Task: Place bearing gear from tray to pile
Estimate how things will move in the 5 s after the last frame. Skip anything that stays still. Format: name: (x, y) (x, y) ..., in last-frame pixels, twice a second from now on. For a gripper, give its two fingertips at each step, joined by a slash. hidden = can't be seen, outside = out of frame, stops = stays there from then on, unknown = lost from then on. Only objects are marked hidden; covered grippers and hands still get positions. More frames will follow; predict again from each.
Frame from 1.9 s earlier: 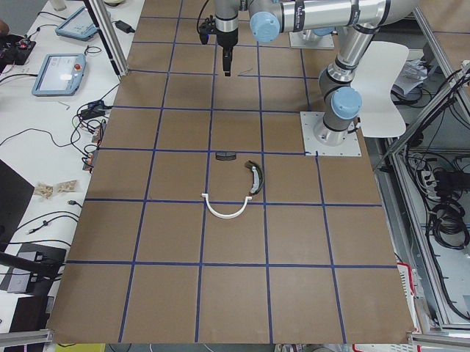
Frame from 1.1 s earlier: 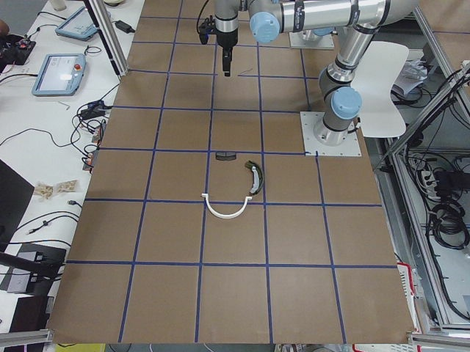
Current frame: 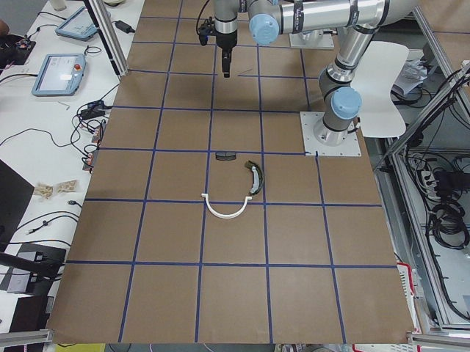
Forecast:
robot's right gripper: outside outside outside outside outside outside outside outside outside outside (206, 32)/(205, 29)

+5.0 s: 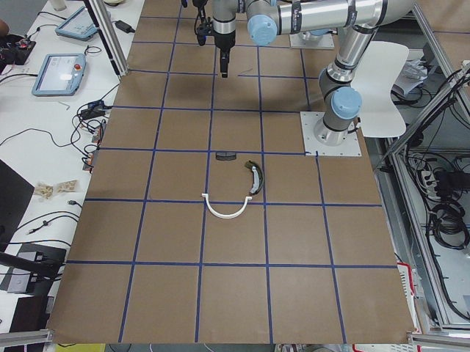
robot's left gripper: (225, 78)/(227, 63) (224, 79)/(226, 64) (224, 79)/(225, 64) (224, 83)/(225, 68) (228, 84)/(230, 70) (229, 81)/(231, 68) (228, 82)/(231, 69) (224, 87)/(227, 75) (222, 90)/(224, 78) (224, 88)/(226, 82) (226, 88)/(227, 82)
robot's right gripper: (205, 29)/(205, 27) (212, 56)/(212, 53) (222, 72)/(222, 70) (220, 72)/(220, 66) (209, 40)/(208, 30) (212, 9)/outside outside outside outside outside outside

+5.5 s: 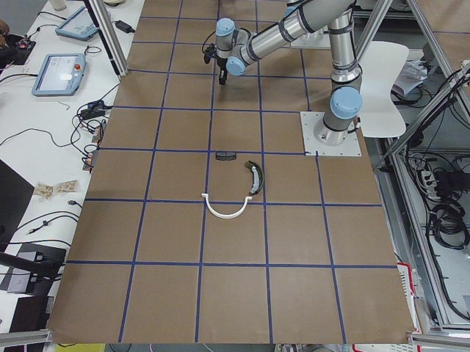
small black bearing gear: hidden hidden hidden (201, 140) (213, 163) (218, 171) (221, 175) (223, 173) (225, 170) stops
small black bearing gear: hidden hidden hidden hidden hidden hidden (218, 43) (219, 55) (220, 67) (221, 73) (223, 78)
robot's left gripper: (224, 85)/(225, 81) (211, 85)/(212, 80) (200, 102)/(200, 97) (202, 138)/(202, 132) (215, 161)/(214, 155) (221, 172)/(221, 166) (224, 172)/(223, 166) (226, 175)/(224, 162) (215, 169)/(214, 150) (202, 139)/(204, 121) (204, 102)/(207, 87)
robot's right gripper: outside outside outside outside outside (218, 22)/(216, 19) (219, 49)/(218, 47) (223, 74)/(224, 72) (223, 76)/(224, 72) (216, 48)/(216, 38) (213, 9)/outside

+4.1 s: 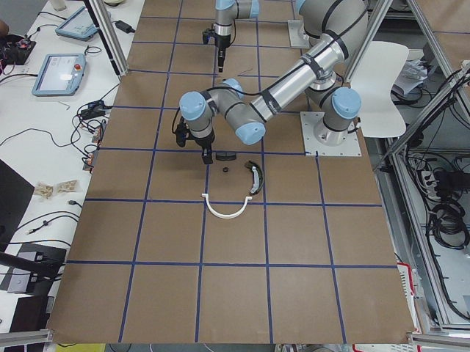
small black bearing gear: (220, 70) (222, 75) (223, 79) (224, 81) (224, 81) (224, 81) (224, 81) (224, 81) (223, 81) (211, 90) (195, 104)
robot's left gripper: (211, 162)/(211, 143) (201, 129)/(203, 112) (207, 93)/(209, 79) (217, 77)/(220, 65) (224, 85)/(228, 73) (223, 87)/(227, 75) (223, 87)/(226, 76) (224, 84)/(226, 79) (225, 83)/(226, 80) (216, 81)/(217, 78) (195, 101)/(196, 97)
robot's right gripper: (221, 72)/(221, 67) (214, 37)/(214, 28) (215, 1)/outside outside outside outside stops

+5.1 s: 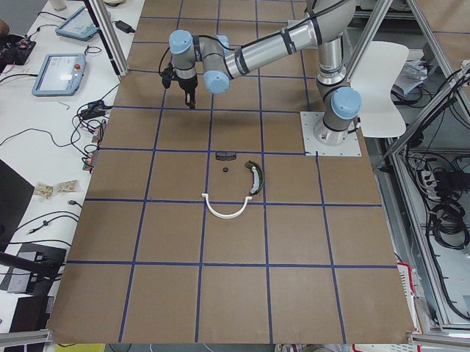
small black bearing gear: (192, 106) (202, 139) (212, 170) (217, 176) (220, 175) (222, 175) (224, 174) stops
robot's left gripper: (193, 109)/(193, 105) (200, 151)/(200, 146) (214, 169)/(214, 164) (220, 174)/(220, 169) (224, 173)/(223, 168) (225, 175)/(224, 170) (227, 176)/(226, 170) (225, 179)/(223, 163) (206, 156)/(206, 137) (199, 107)/(204, 91) (213, 74)/(220, 59)

